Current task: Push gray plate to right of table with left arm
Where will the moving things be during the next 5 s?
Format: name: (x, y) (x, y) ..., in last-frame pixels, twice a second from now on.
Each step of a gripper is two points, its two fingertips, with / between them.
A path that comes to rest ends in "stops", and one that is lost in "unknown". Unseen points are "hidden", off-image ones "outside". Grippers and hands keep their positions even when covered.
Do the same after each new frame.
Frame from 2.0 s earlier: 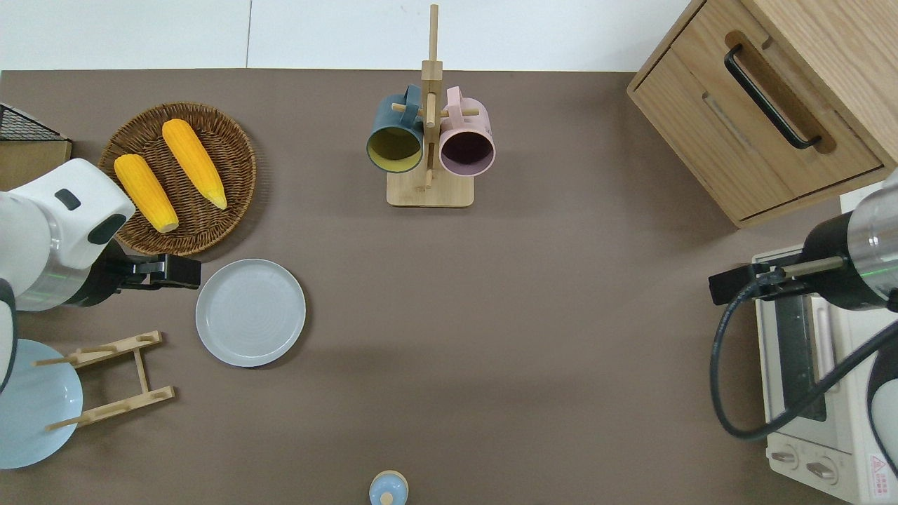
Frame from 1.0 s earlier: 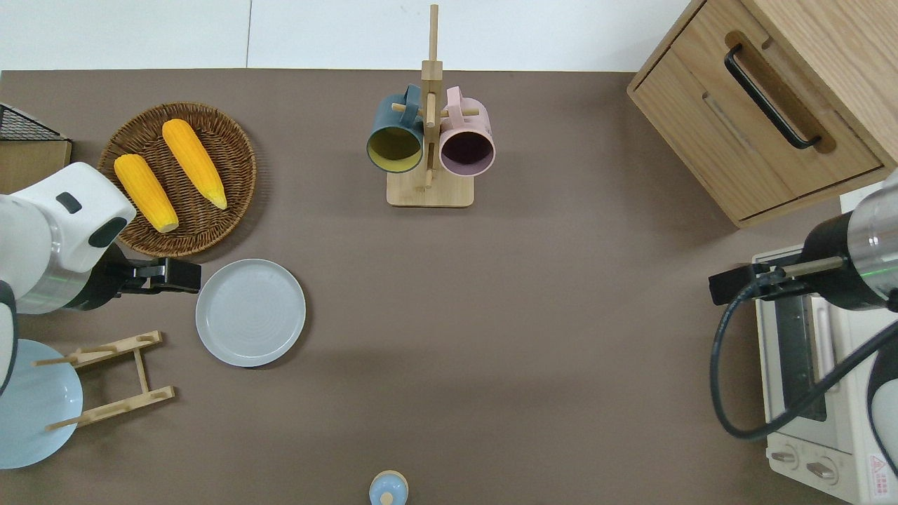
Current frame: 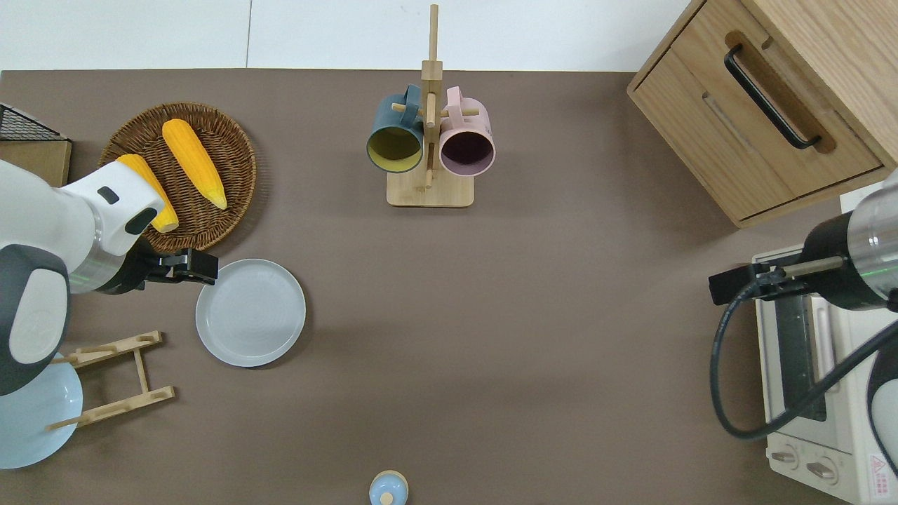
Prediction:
gray plate: (250, 313) (250, 313) (250, 313) (250, 313) (250, 313) (249, 313) (248, 314) (251, 318) (272, 321) (337, 326) (407, 339)
robot's left gripper: (211, 279)/(146, 284) (227, 272)/(167, 276) (196, 279)/(139, 275) (210, 295)/(157, 288) (220, 314)/(170, 308) (224, 323)/(178, 318) (206, 318)/(200, 317) (205, 316)/(203, 316) (223, 317)/(221, 317) (299, 326)/(297, 326) (361, 349)/(359, 349)

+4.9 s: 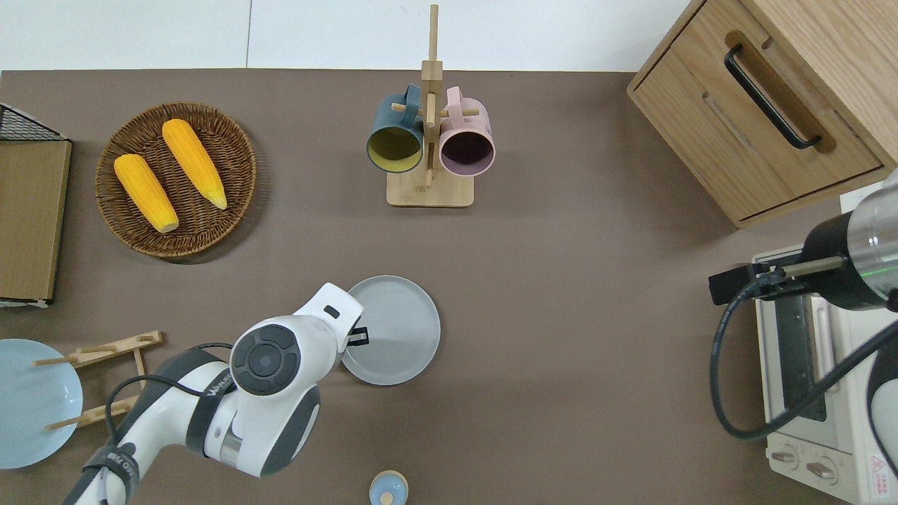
gray plate: (386, 330) (463, 363) (518, 376) (544, 377) (556, 378) stops
robot's left gripper: (341, 339)/(339, 339) (416, 378)/(413, 379) (471, 397)/(469, 398) (508, 403)/(506, 405) (516, 404)/(510, 407) (530, 384)/(493, 406) (519, 344)/(474, 370) (458, 280)/(404, 301) (371, 240)/(306, 252) (270, 228)/(198, 234) (190, 235)/(113, 244)

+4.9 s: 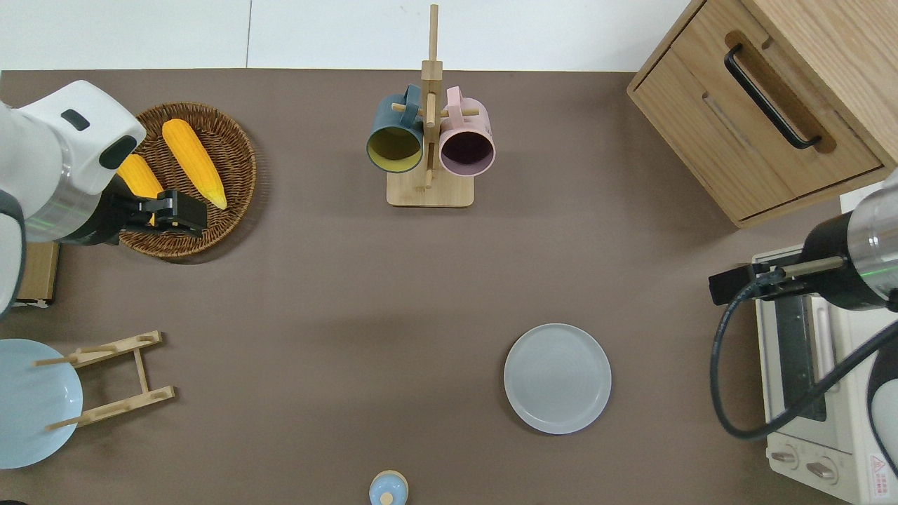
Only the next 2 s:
robot's left gripper: (195, 231)/(119, 239) (169, 282)/(93, 295) (172, 287)/(96, 299) (173, 288)/(98, 299) (157, 287)/(77, 298)

